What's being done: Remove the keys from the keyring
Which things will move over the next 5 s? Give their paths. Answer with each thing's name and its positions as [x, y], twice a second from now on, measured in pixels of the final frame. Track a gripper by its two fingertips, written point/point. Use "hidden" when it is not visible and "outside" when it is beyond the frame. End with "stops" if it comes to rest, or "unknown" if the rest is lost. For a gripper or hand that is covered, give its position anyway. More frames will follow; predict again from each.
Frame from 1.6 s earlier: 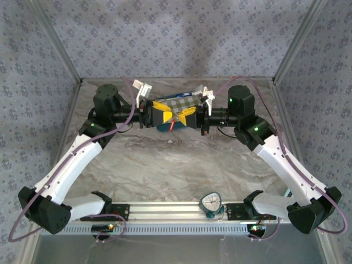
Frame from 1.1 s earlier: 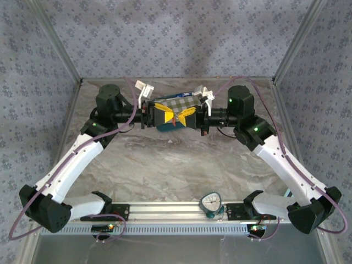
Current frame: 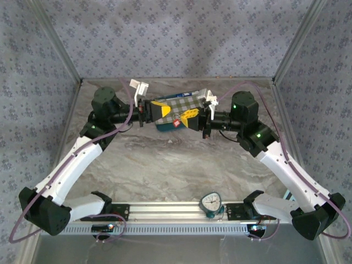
robot's left gripper: [170, 109]/[170, 109] [169, 109]/[170, 112] [174, 113]/[174, 116] [174, 114]/[174, 114] [172, 111]/[172, 111] [167, 109]/[168, 111] [171, 111]/[172, 115] [175, 116]/[175, 118] [175, 115]/[175, 115] [168, 108]/[169, 110] [170, 109]/[172, 113]

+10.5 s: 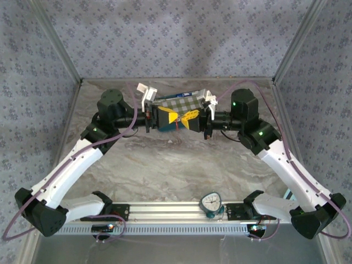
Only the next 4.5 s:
keyring with red tag: [177, 123] [173, 121] [170, 118] [160, 134] [150, 150] [148, 150] stops
small silver key: [180, 118] [178, 125] [177, 136] [191, 135] [194, 140] hidden hidden [212, 143] stops
robot's left gripper: [176, 114]/[176, 114] [174, 112]/[174, 113] [169, 109]/[169, 109] [159, 128]/[159, 128] [148, 144]/[148, 144] [139, 140]/[147, 139] [142, 137]/[151, 137] [137, 135]/[152, 135] [94, 131]/[114, 127] [95, 129]/[114, 126]
robot's right gripper: [182, 120]/[182, 120] [178, 122]/[179, 122] [177, 136]/[177, 136] [192, 137]/[192, 137] [195, 141]/[195, 141] [200, 141]/[200, 141] [211, 144]/[211, 144] [212, 134]/[224, 135] [236, 120]/[257, 123] [238, 127]/[257, 129]

